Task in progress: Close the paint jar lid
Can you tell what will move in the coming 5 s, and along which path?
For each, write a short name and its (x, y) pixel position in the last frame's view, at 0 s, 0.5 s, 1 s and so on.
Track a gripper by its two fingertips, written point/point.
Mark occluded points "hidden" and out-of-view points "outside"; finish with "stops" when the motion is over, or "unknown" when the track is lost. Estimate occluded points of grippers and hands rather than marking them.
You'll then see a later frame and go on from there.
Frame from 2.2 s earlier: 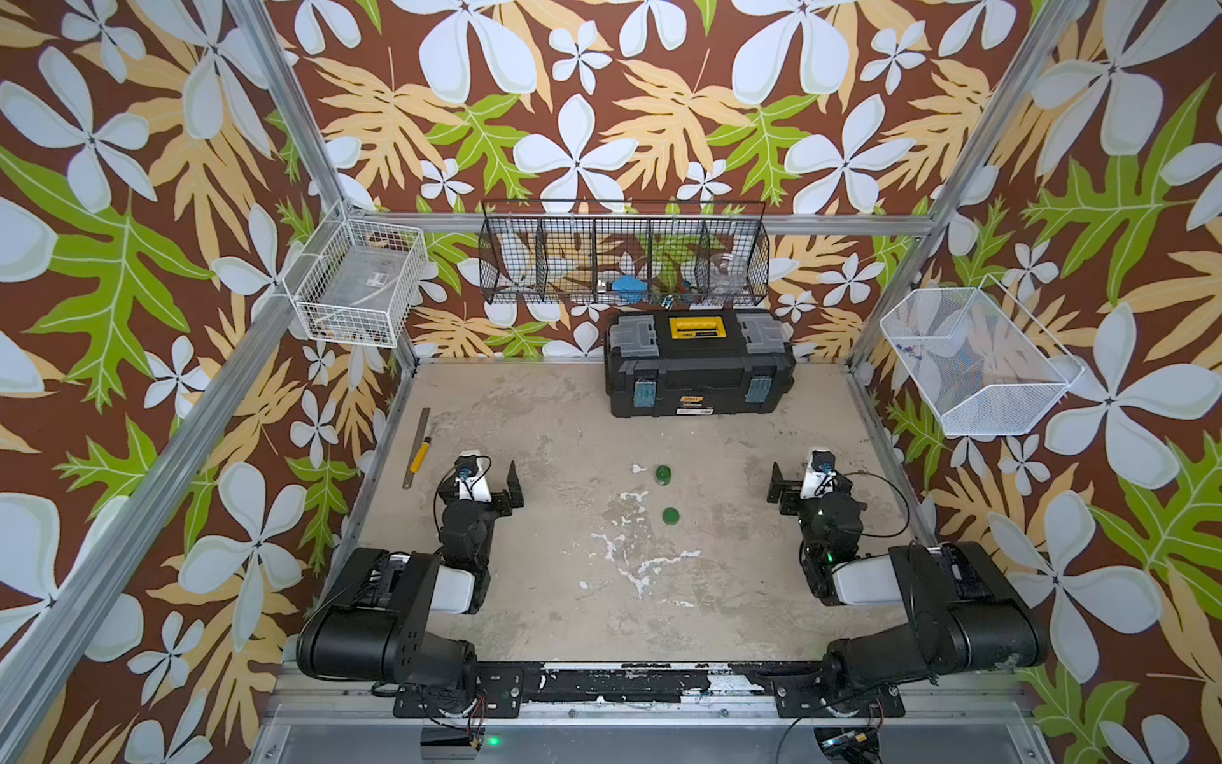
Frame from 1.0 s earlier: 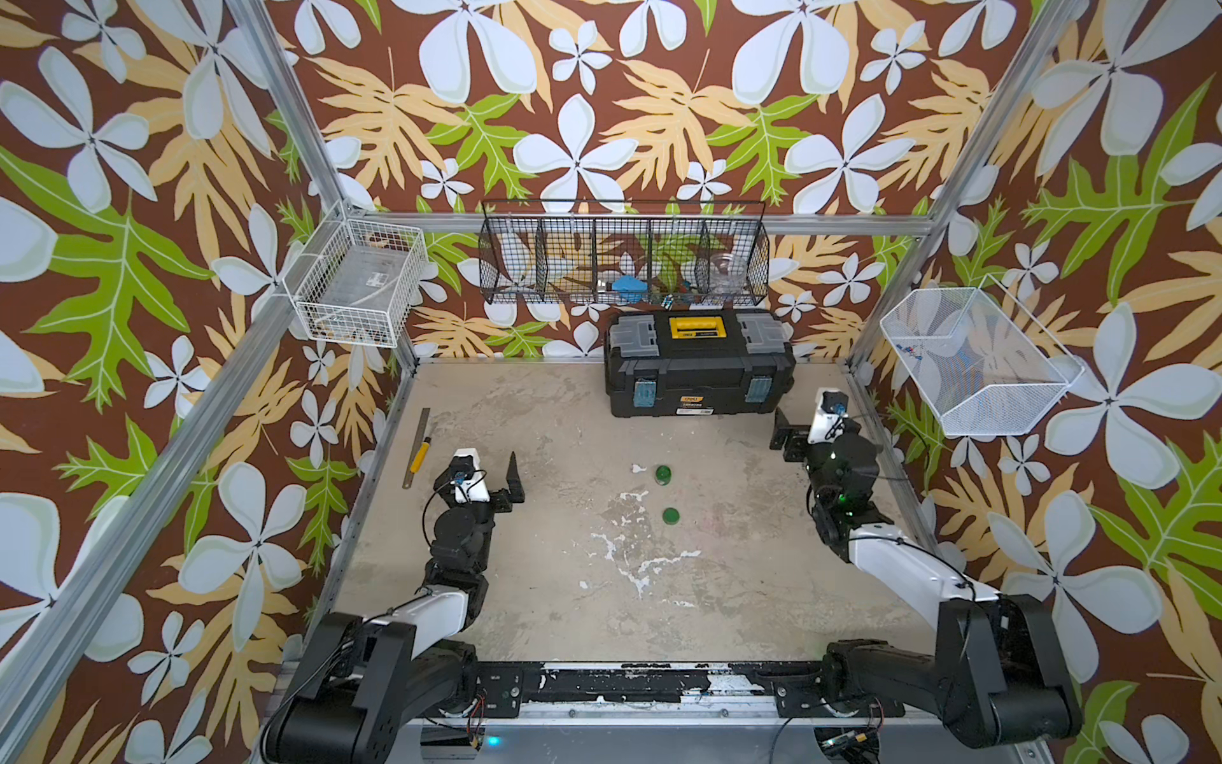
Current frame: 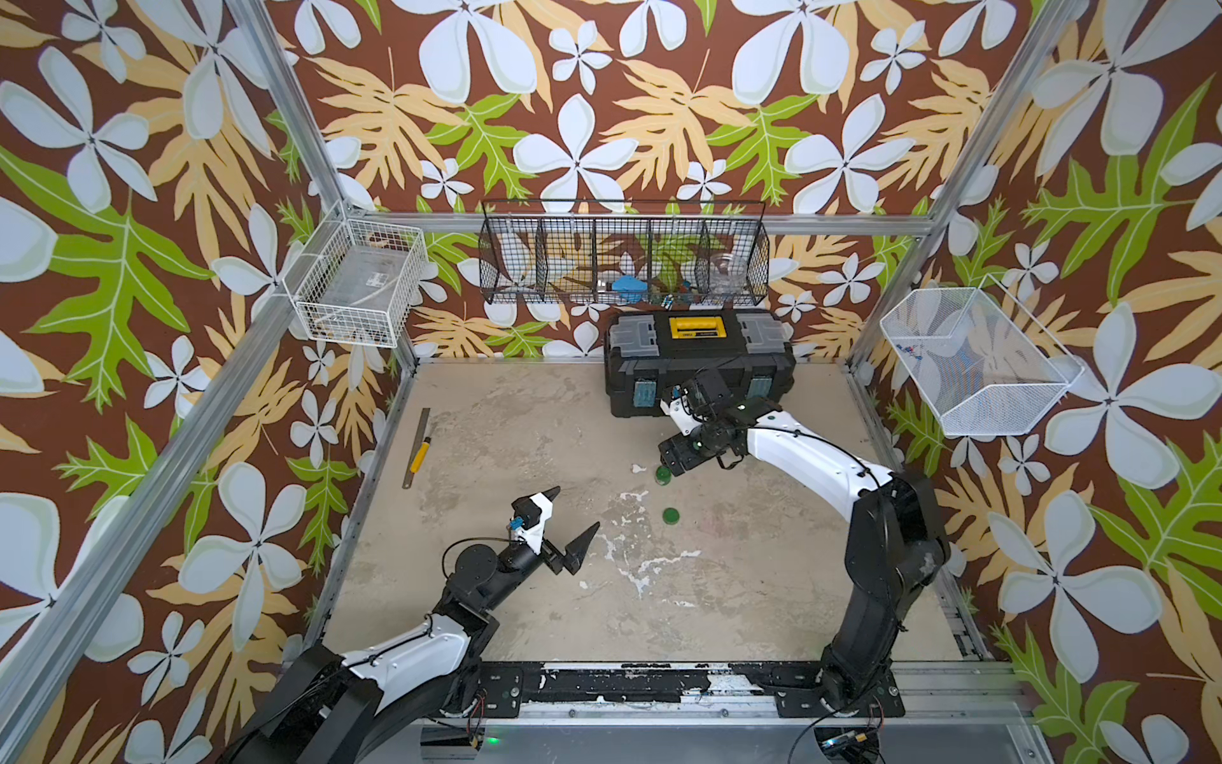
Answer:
left gripper: (561, 487)/(600, 521) (563, 487)/(601, 521) (563, 487)/(601, 520) (563, 487)/(602, 520) (565, 487)/(603, 520) (571, 487)/(607, 519) (584, 485)/(615, 518) (591, 488)/(615, 514) stops
right gripper: (668, 478)/(661, 451) (661, 485)/(651, 462) (662, 486)/(654, 463) (663, 486)/(657, 465) (664, 483)/(658, 467) (655, 487)/(649, 473) (632, 500)/(624, 485) (613, 505)/(606, 490) stops

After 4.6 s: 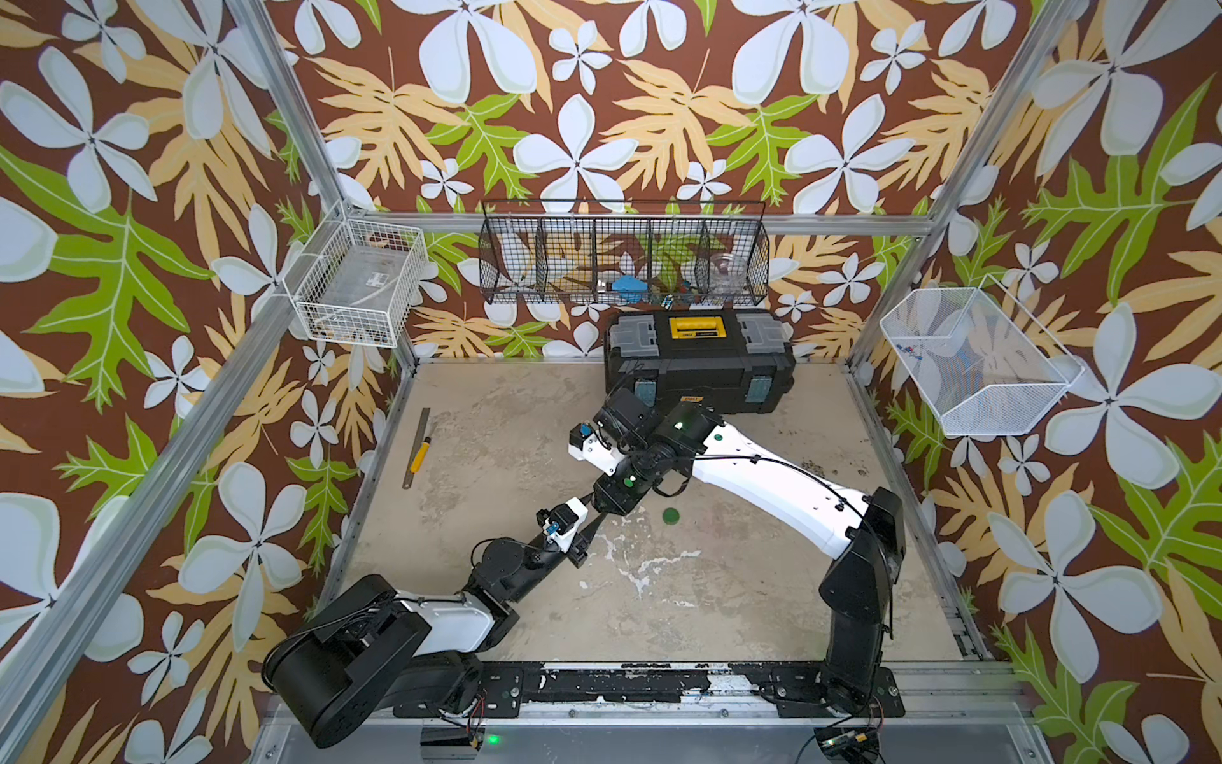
right gripper: (607, 510)/(596, 489) (613, 506)/(600, 482) (626, 500)/(610, 474) (670, 510)/(657, 484) (671, 524)/(660, 500) (672, 527)/(662, 504) (672, 526)/(664, 506) (672, 524)/(666, 508) (669, 520)/(664, 504) (650, 491)/(642, 477) (628, 498)/(620, 485)

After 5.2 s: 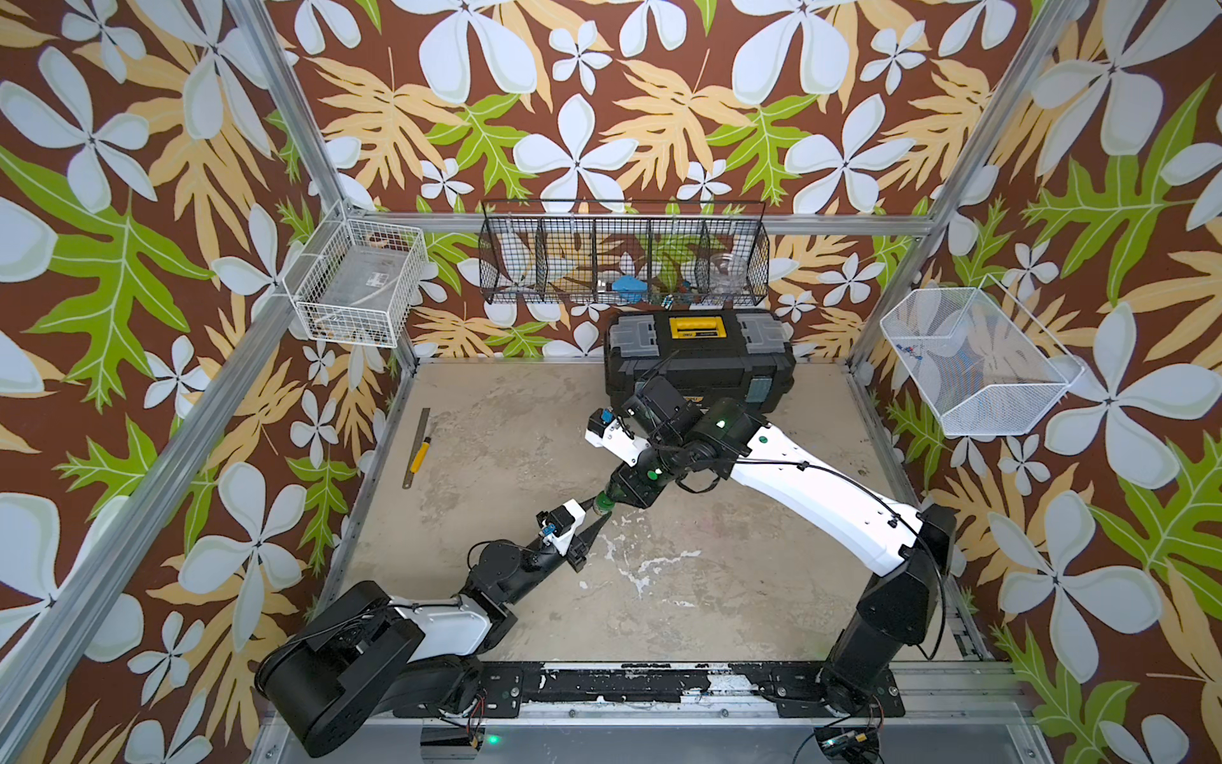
right gripper: (621, 502)/(613, 489) (614, 507)/(606, 492) (610, 508)/(603, 493) (607, 508)/(601, 493) (607, 508)/(601, 493) (607, 510)/(600, 495) (603, 514)/(592, 495) (603, 510)/(592, 476) (618, 512)/(614, 461) (624, 515)/(611, 465) (619, 521)/(603, 478)

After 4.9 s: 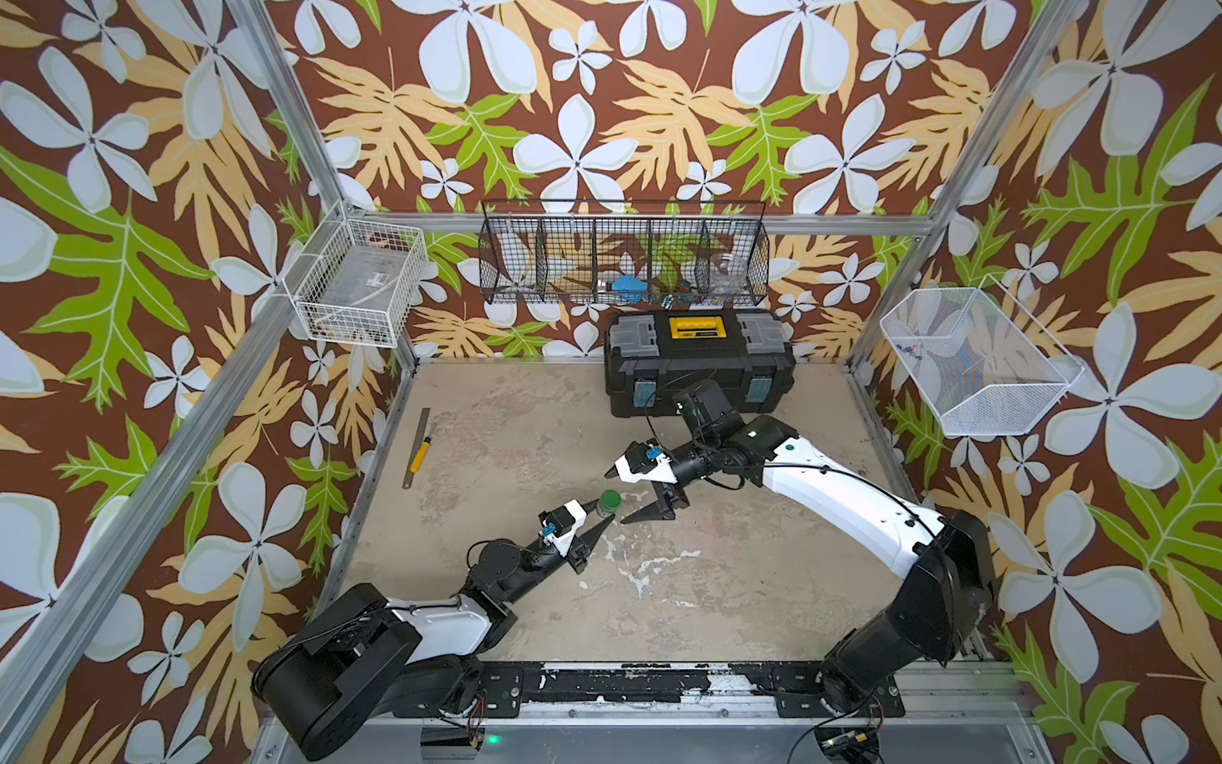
right gripper: (621, 521)/(603, 476) (614, 518)/(600, 484) (611, 512)/(603, 489) (605, 510)/(601, 487) (599, 506)/(601, 485) (593, 502)/(607, 485) (591, 499)/(608, 485) (582, 497)/(614, 481) (601, 470)/(643, 447) (619, 491)/(621, 447) (618, 505)/(605, 463)

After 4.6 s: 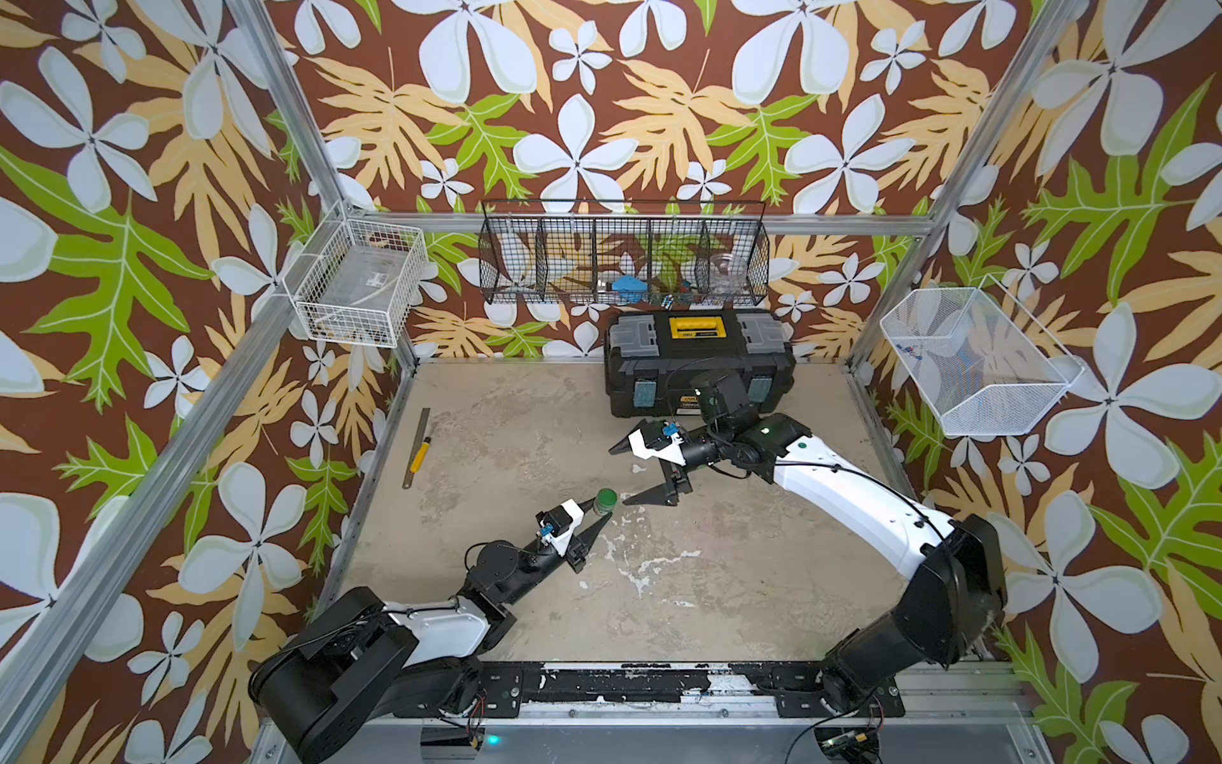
right gripper: (622, 502)/(609, 451) (617, 506)/(604, 467) (611, 509)/(599, 483) (606, 508)/(599, 487) (599, 504)/(601, 486) (591, 500)/(604, 485) (590, 496)/(610, 487) (582, 496)/(619, 486) (599, 472)/(647, 455) (608, 486)/(631, 459) (614, 511)/(603, 474)

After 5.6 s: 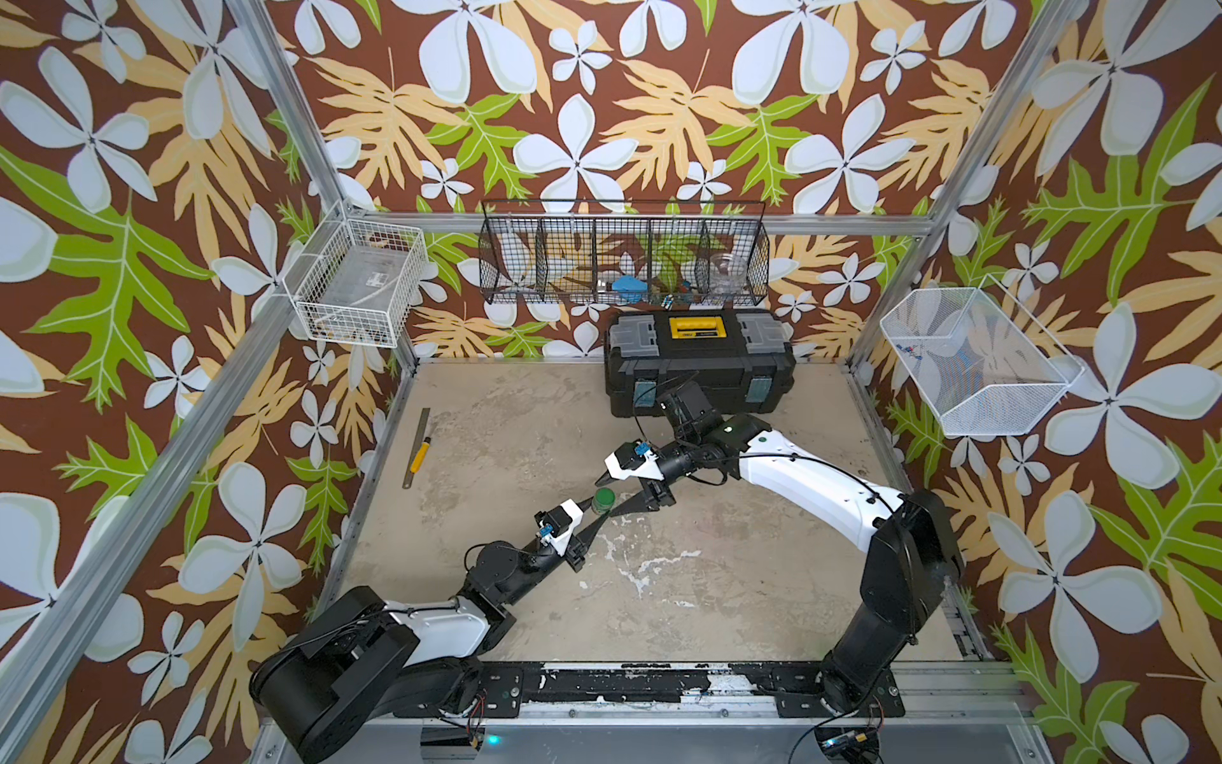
right gripper: (609, 514)/(596, 483) (607, 510)/(598, 487) (601, 508)/(597, 486) (593, 504)/(600, 483) (589, 500)/(604, 485) (587, 497)/(609, 487) (583, 491)/(623, 480) (592, 473)/(637, 461) (595, 488)/(627, 464) (599, 486)/(626, 458) (613, 500)/(612, 461)

